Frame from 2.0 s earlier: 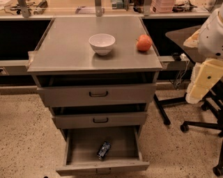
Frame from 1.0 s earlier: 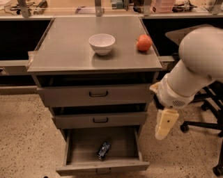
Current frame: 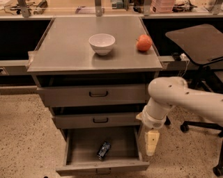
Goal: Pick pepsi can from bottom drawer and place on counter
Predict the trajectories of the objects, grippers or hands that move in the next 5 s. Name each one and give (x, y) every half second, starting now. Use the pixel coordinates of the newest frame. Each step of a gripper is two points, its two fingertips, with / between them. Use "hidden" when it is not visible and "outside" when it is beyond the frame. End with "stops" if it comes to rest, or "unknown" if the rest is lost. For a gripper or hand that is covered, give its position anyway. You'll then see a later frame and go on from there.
white robot gripper with yellow fingers: (136, 117)/(149, 154) (133, 123)/(147, 159) (126, 121)/(143, 156) (112, 125)/(137, 157) (103, 132)/(133, 156) (93, 137)/(127, 152) (91, 138)/(126, 150) (87, 147)/(120, 152) (87, 151)/(118, 154) (88, 149)/(118, 153) (93, 145)/(120, 153)

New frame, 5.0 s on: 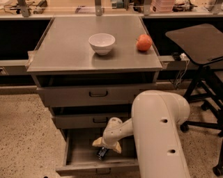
blue pepsi can: (104, 150) (104, 150) (104, 151) (104, 151) (105, 151) (106, 151) (106, 151) (106, 148) (105, 145) (103, 144) (101, 141)
white robot gripper with yellow fingers: (93, 145)/(120, 153) (94, 144)/(120, 152) (94, 145)/(118, 153) (96, 147)/(114, 155) (98, 150)/(111, 155) (99, 151)/(111, 155) (100, 151)/(110, 155) (101, 148)/(112, 153) (100, 146)/(109, 150) (98, 145)/(106, 148) (95, 142)/(104, 145)

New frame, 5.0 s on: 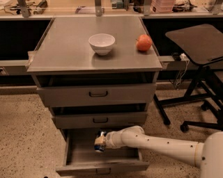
blue pepsi can: (101, 141) (92, 130) (83, 119) (74, 106) (67, 89) (63, 86) (52, 75) (46, 65) (46, 55) (50, 53) (51, 54)
white robot gripper with yellow fingers: (95, 142)/(104, 145) (85, 133)/(96, 134) (76, 124)/(89, 122) (66, 112)/(82, 110) (57, 94)/(77, 95) (53, 91)/(73, 92) (41, 79)/(63, 80) (35, 67)/(55, 71) (35, 55)/(54, 63) (39, 48)/(57, 60) (39, 44)/(58, 61)

